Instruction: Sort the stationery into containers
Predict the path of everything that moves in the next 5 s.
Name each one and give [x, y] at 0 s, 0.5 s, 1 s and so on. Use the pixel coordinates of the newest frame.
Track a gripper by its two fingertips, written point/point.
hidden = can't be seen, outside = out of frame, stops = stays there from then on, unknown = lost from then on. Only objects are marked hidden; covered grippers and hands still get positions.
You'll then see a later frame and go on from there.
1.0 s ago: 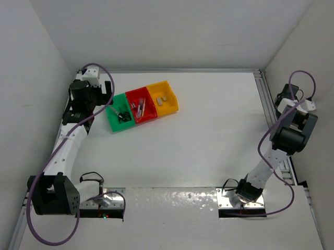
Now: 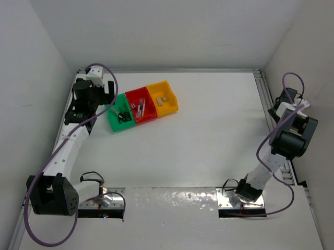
robot's left gripper: [93, 89]/[112, 91] [92, 93]/[112, 95] [94, 100]/[114, 102] [94, 108]/[114, 110] [95, 113]/[114, 113] stops
robot's right gripper: [275, 117]/[282, 127] [263, 116]/[273, 124] [250, 114]/[262, 120] [240, 106]/[254, 111] [229, 111]/[244, 114] [228, 112]/[244, 115] stops

